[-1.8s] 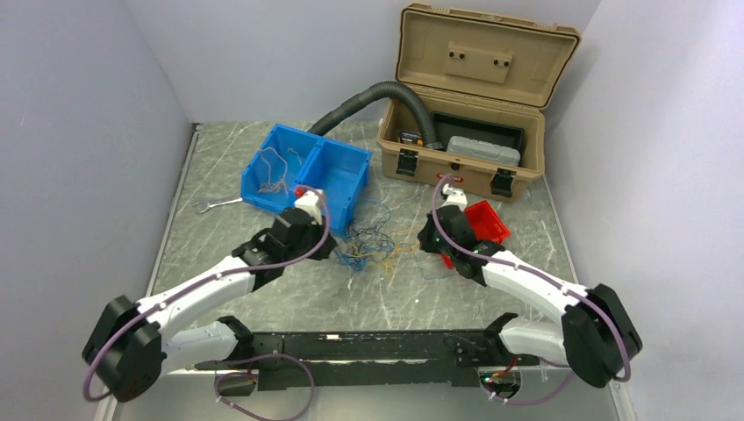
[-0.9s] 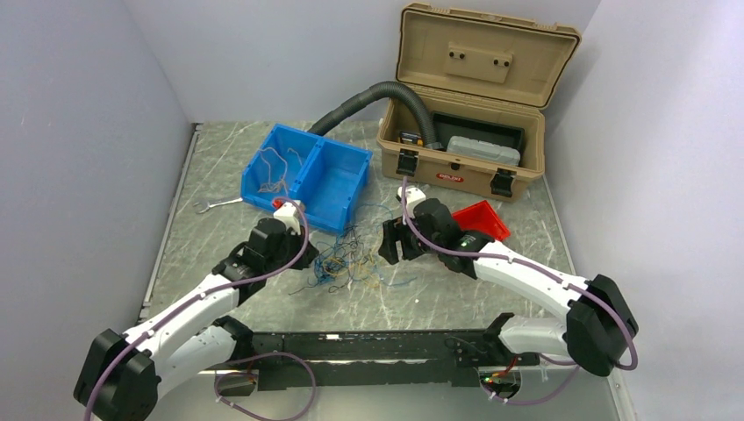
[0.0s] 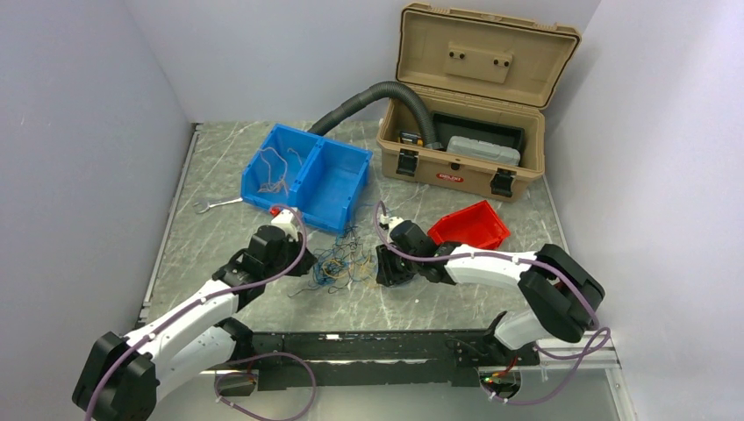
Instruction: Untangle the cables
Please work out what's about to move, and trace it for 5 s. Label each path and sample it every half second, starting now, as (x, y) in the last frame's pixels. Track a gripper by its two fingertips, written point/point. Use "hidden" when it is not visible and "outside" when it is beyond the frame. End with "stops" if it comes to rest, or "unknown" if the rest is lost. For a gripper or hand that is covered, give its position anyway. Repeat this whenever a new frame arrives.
tangle of blue, yellow and black cables: (343, 261) (344, 257) (349, 252) (375, 231) (379, 226) (374, 238) (377, 245) stops
thin blue cable: (356, 244) (365, 236) (385, 211) (394, 195) (388, 189) (429, 139) (460, 173) (460, 193) (464, 183) (482, 192) (476, 216)
thin blue cable: (331, 265) (326, 265) (336, 261) (372, 240) (378, 234) (374, 246) (373, 252) stops
robot's left gripper: (315, 259)/(315, 259) (304, 257)/(304, 257) (282, 261)/(292, 259) (301, 219)/(328, 227) (365, 174)/(386, 194) (384, 212)/(391, 216) (346, 241)/(353, 244) (331, 233)/(344, 240) (331, 234)/(345, 242) stops
robot's right gripper: (377, 280)/(385, 276) (396, 255)/(396, 255) (442, 161)/(442, 161) (395, 123)/(396, 123) (379, 118)/(380, 118) (441, 70)/(442, 70) (561, 79)/(561, 79) (465, 145)/(466, 145) (496, 152)/(496, 152) (524, 129)/(524, 130) (506, 175)/(507, 176)

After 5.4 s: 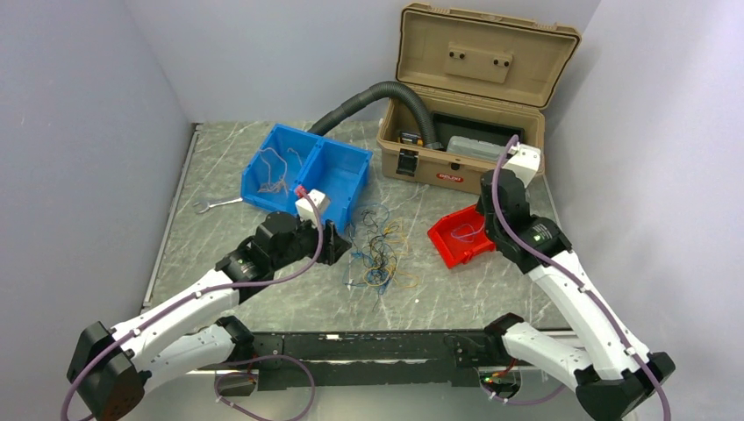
thin blue cable: (468, 230) (467, 233) (465, 236) (465, 236) (464, 236) (458, 236) (453, 236) hidden hidden hidden (473, 217)
robot's left gripper: (336, 236)/(351, 243) (336, 236)/(352, 247) (333, 235)/(349, 248) (333, 233)/(350, 246) (334, 234)/(350, 247) (334, 235)/(356, 254) (346, 242)/(365, 261) (353, 244)/(371, 262) (355, 246)/(373, 264) stops
robot's right gripper: (493, 191)/(494, 191) (473, 212)/(473, 212) (467, 223)/(468, 223) (466, 205)/(467, 205) (467, 230)/(467, 230) (458, 207)/(479, 220) (430, 213)/(453, 216) (401, 236)/(420, 235) (417, 233)/(439, 240) (442, 234)/(467, 244) (403, 234)/(427, 235)

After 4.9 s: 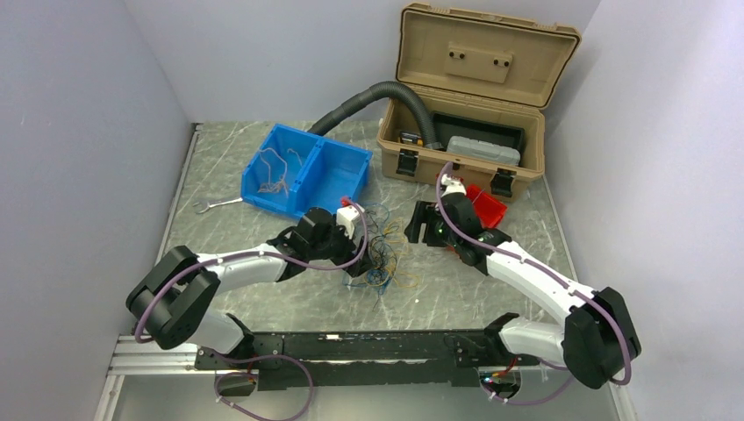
tangle of blue, yellow and black cables: (379, 249) (379, 249) (378, 249) (380, 250) (391, 254) (394, 256) (394, 256) (394, 256) (394, 256) (396, 255) (401, 254)
thin blue cable: (372, 254) (372, 254) (372, 254) (374, 253) (385, 259) (388, 261) (388, 261) (388, 261) (388, 261) (388, 260) (371, 258)
robot's left gripper: (356, 249)/(374, 265) (356, 251)/(373, 267) (357, 253)/(371, 266) (341, 237)/(361, 249) (341, 244)/(363, 249) (353, 255)/(369, 260) (355, 259)/(364, 260) (357, 259)/(364, 259) (362, 253)/(367, 253) (371, 251)/(371, 251) (346, 236)/(346, 236)
robot's right gripper: (406, 231)/(430, 233) (390, 260)/(401, 259) (394, 255)/(394, 255) (396, 251)/(397, 251) (421, 262)/(421, 262) (423, 267)/(423, 267) (422, 266)/(423, 266) (422, 265)/(422, 265) (423, 265)/(424, 265) (424, 267)/(425, 267) (466, 262)/(466, 262)

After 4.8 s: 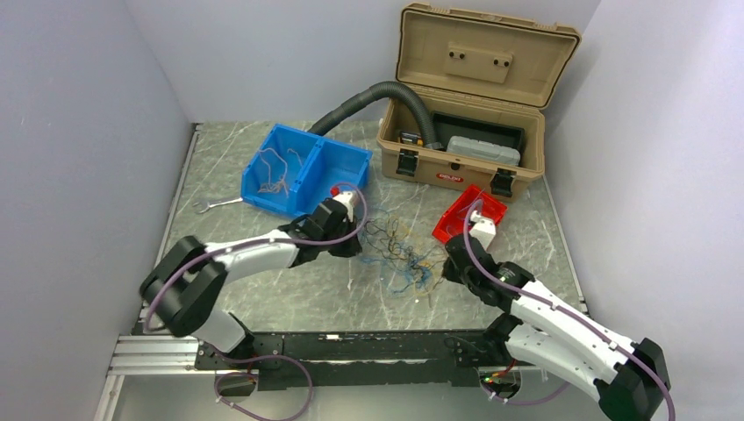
thin blue cable: (386, 258) (338, 258) (296, 255) (279, 237) (320, 210) (401, 196) (458, 195) (466, 198) (468, 196) (441, 200) (412, 205)
robot's left gripper: (360, 248)/(360, 248) (291, 213)/(291, 213) (295, 214)/(295, 214) (270, 183)/(270, 183) (305, 178)/(305, 178) (403, 184)/(403, 184) (457, 175)/(457, 175) (466, 165)/(466, 165) (473, 155)/(473, 155) (457, 168)/(457, 168) (412, 184)/(412, 184)
robot's right gripper: (447, 263)/(447, 263) (477, 257)/(477, 257) (398, 248)/(422, 242) (367, 235)/(394, 229) (400, 228)/(432, 230) (482, 211)/(509, 231) (503, 206)/(527, 228) (516, 208)/(537, 229) (491, 204)/(522, 220) (438, 210)/(473, 206) (407, 219)/(433, 194)

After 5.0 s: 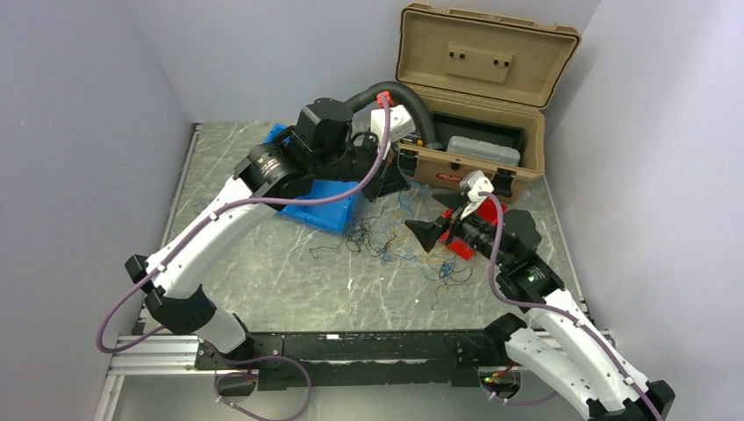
thin blue cable: (409, 206) (409, 213) (408, 219) (408, 220) (405, 221) (403, 223) (400, 222) (400, 219) (405, 212) (410, 209) (436, 222)
robot's left gripper: (411, 186)/(411, 186) (409, 194)/(409, 194) (414, 200)/(414, 200) (413, 205)/(413, 205) (410, 199)/(410, 199) (409, 199)/(409, 199) (408, 202)/(408, 202) (405, 203)/(405, 203) (405, 195)/(405, 195) (369, 194)/(369, 194) (416, 228)/(416, 228)
robot's right gripper: (406, 220)/(431, 195) (394, 233)/(412, 202) (396, 224)/(414, 198) (400, 215)/(417, 194) (399, 228)/(420, 202) (408, 235)/(430, 204) (392, 225)/(412, 193) (386, 216)/(405, 190) (388, 209)/(390, 206) (409, 204)/(409, 204) (452, 205)/(452, 205)

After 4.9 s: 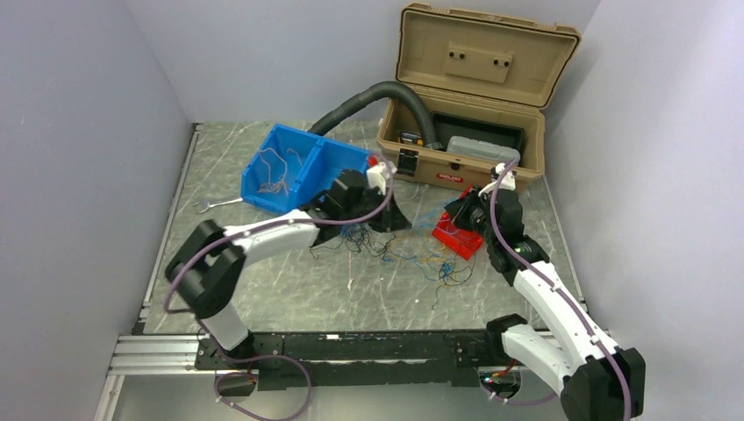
tangle of blue, yellow and black cables: (405, 254) (405, 254) (405, 254) (405, 254) (405, 254) (405, 254) (400, 255) (394, 256) stops
thin blue cable: (434, 222) (452, 224) (462, 224) (469, 232) (473, 234) hidden hidden (478, 226) stops
robot's left gripper: (410, 225)/(410, 225) (448, 219)/(448, 219) (431, 234)/(441, 238) (395, 221)/(409, 227) (362, 227)/(377, 234) (321, 243)/(343, 251) (322, 241)/(348, 252) (315, 239)/(342, 249) (332, 248)/(357, 260) (353, 258)/(376, 271) (342, 245)/(366, 254)
robot's right gripper: (448, 205)/(448, 205) (484, 201)/(485, 201) (496, 212)/(496, 212) (485, 214)/(497, 226) (486, 207)/(501, 222) (446, 217)/(474, 227) (409, 253)/(435, 256) (353, 257)/(378, 253) (392, 226)/(420, 229) (422, 263)/(449, 273) (372, 253)/(395, 257)

